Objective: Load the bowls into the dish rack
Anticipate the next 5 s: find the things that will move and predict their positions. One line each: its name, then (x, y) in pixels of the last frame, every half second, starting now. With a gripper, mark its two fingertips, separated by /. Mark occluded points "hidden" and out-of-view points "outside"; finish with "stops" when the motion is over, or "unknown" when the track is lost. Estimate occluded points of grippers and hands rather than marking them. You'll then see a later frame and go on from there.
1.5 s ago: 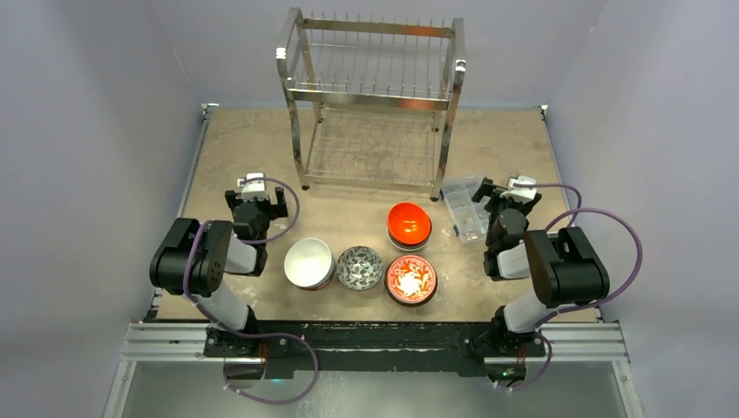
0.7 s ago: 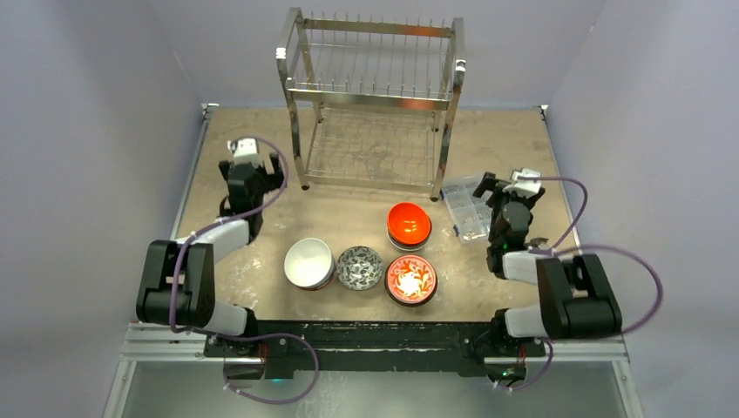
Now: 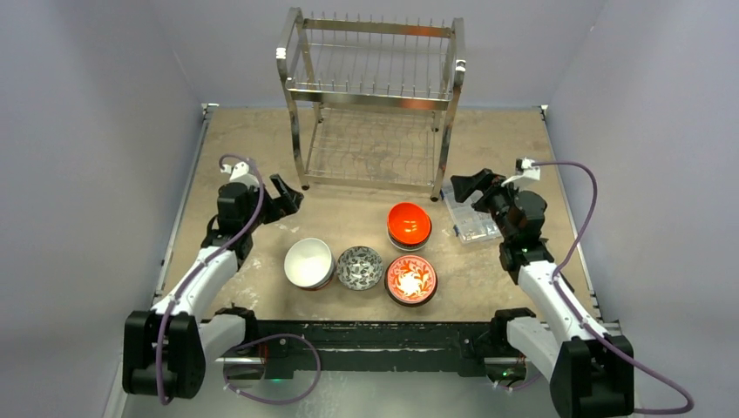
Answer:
robot's left gripper: (274, 204)/(301, 195) (278, 202)/(304, 196) (281, 193)/(306, 188) (333, 206)/(350, 206) (382, 214)/(398, 217) (386, 220)/(396, 222) (363, 205)/(387, 208) (318, 199)/(350, 196) (307, 210)/(340, 205) (297, 217)/(330, 207) (288, 199)/(322, 194)
robot's right gripper: (454, 176)/(480, 182) (433, 198)/(456, 200) (405, 213)/(429, 213) (408, 213)/(433, 213) (409, 219)/(433, 217) (410, 220)/(434, 219) (411, 222)/(436, 220) (436, 203)/(457, 205) (442, 218)/(442, 218) (462, 194)/(462, 194) (447, 189)/(452, 190)

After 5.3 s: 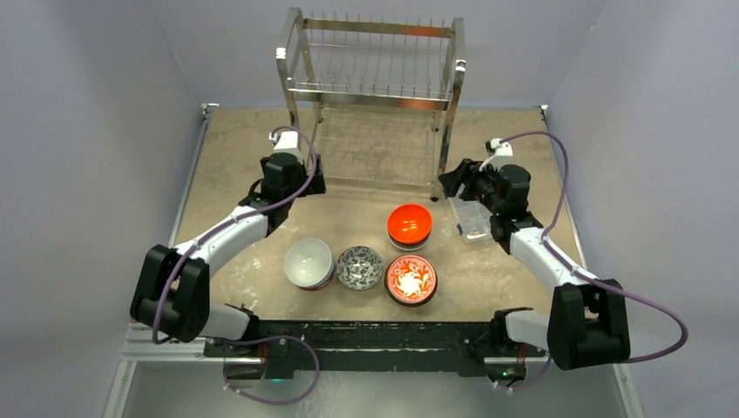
metal dish rack: (371, 104) (371, 104) (362, 109) (354, 121) (353, 127) stops
robot's left gripper: (288, 178)/(321, 177) (289, 164)/(317, 163) (292, 167)/(298, 166) (282, 189)/(288, 189) (270, 191)/(289, 187) (257, 210)/(290, 197) (267, 236)/(296, 221) (263, 234)/(293, 220) (264, 222)/(297, 214) (271, 219)/(303, 214) (270, 217)/(302, 211)
robot's right gripper: (441, 176)/(459, 175) (425, 163)/(444, 161) (428, 166)/(432, 165) (423, 185)/(427, 184) (416, 190)/(437, 184) (418, 211)/(440, 205) (419, 221)/(439, 217) (396, 234)/(412, 226) (343, 254)/(360, 241) (310, 254)/(330, 242) (323, 255)/(331, 250)

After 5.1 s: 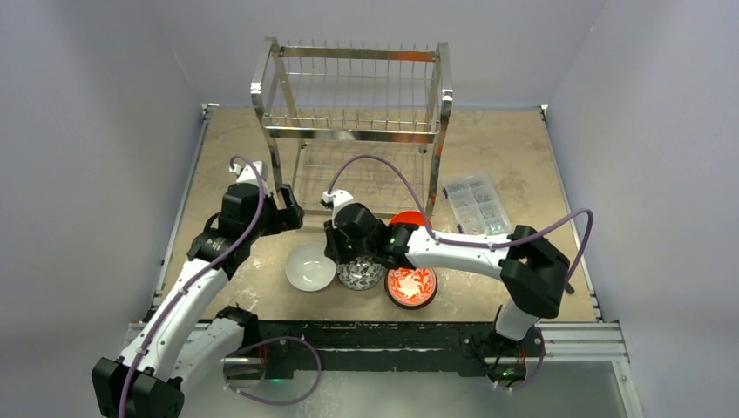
plain white bowl: (311, 267) (313, 267) (333, 236) (362, 227) (381, 222) stops
robot's left gripper: (270, 216)/(302, 211) (269, 215)/(302, 210) (270, 213)/(303, 209) (283, 212)/(313, 210) (343, 225)/(362, 221) (362, 229)/(377, 224) (367, 234)/(384, 227) (371, 235)/(386, 227) stops
robot's right gripper: (326, 253)/(328, 251) (330, 253)/(330, 253) (350, 225)/(350, 225) (384, 221)/(384, 221) (395, 215)/(395, 215) stops

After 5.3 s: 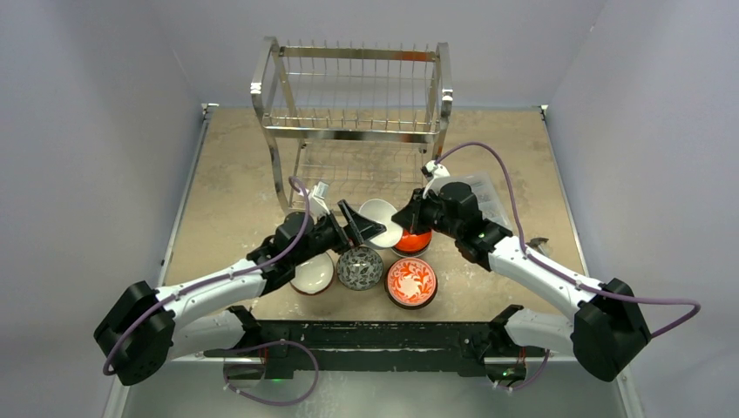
plain white bowl: (379, 224) (379, 224) (379, 224) (379, 224) (379, 223) (374, 226) (369, 228) (359, 225) (355, 226) (357, 223) (361, 216)
robot's left gripper: (367, 235)/(385, 227) (371, 235)/(384, 229) (373, 235)/(387, 228) (374, 235)/(388, 228) (372, 235)/(386, 228) (372, 238)/(384, 232) (365, 241)/(377, 234) (352, 238)/(364, 229) (350, 240)/(361, 231) (347, 241)/(359, 234) (349, 230)/(364, 224)
robot's right gripper: (394, 216)/(394, 216) (394, 216)/(395, 215) (393, 216)/(394, 216) (392, 217)/(393, 217) (393, 215)/(394, 215) (391, 215)/(395, 214) (390, 208)/(411, 205) (423, 194)/(445, 195) (421, 188)/(441, 186) (421, 189)/(430, 186) (414, 196)/(425, 192)

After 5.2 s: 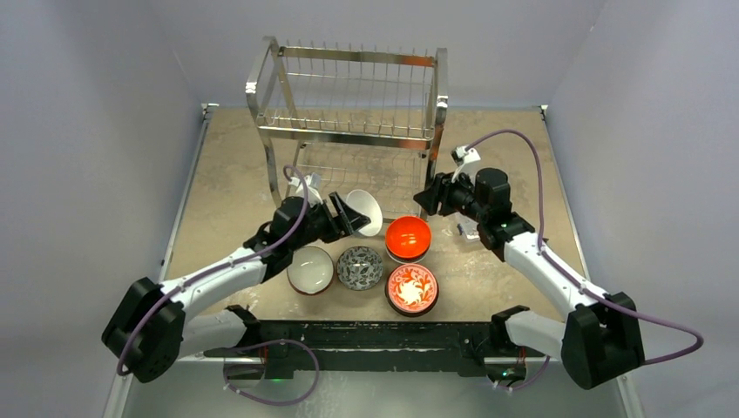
plain white bowl: (363, 214) (377, 193) (391, 179) (398, 165) (398, 163) stops
robot's left gripper: (352, 225)/(368, 219) (367, 205)/(383, 199) (381, 190)/(397, 186) (385, 169)/(404, 168) (380, 160)/(401, 161) (382, 156)/(403, 160) (385, 157)/(407, 162) (390, 157)/(412, 163) (388, 161)/(414, 167) (371, 174)/(402, 178) (358, 200)/(388, 202)
robot's right gripper: (414, 196)/(426, 192) (412, 202)/(429, 195) (412, 208)/(431, 200) (416, 213)/(435, 205) stops

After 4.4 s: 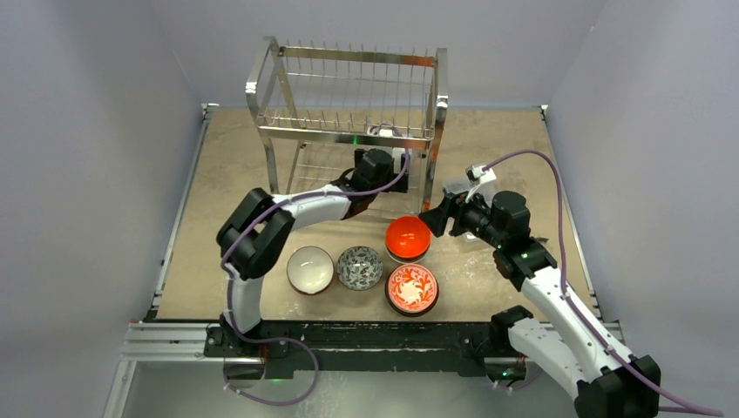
black and white patterned bowl: (359, 268) (359, 268) (359, 268) (359, 268) (360, 268) (365, 265) (363, 252) (370, 242) (389, 240) (401, 239) (404, 240)
robot's left gripper: (375, 172)/(406, 176) (360, 195)/(390, 197) (341, 214)/(370, 216) (340, 238)/(366, 249) (346, 258)/(368, 271) (354, 256)/(361, 261) (347, 241)/(348, 242) (343, 221)/(345, 222) (374, 228)/(376, 229) (382, 223)/(384, 224) (376, 217)/(393, 225)
robot's right gripper: (420, 214)/(440, 206) (421, 216)/(440, 209) (417, 223)/(436, 215) (414, 223)/(432, 216) (414, 223)/(432, 216) (413, 223)/(431, 216) (411, 225)/(428, 217) (408, 228)/(425, 218) (404, 231)/(419, 222) (407, 230)/(413, 227) (409, 231)/(412, 229)

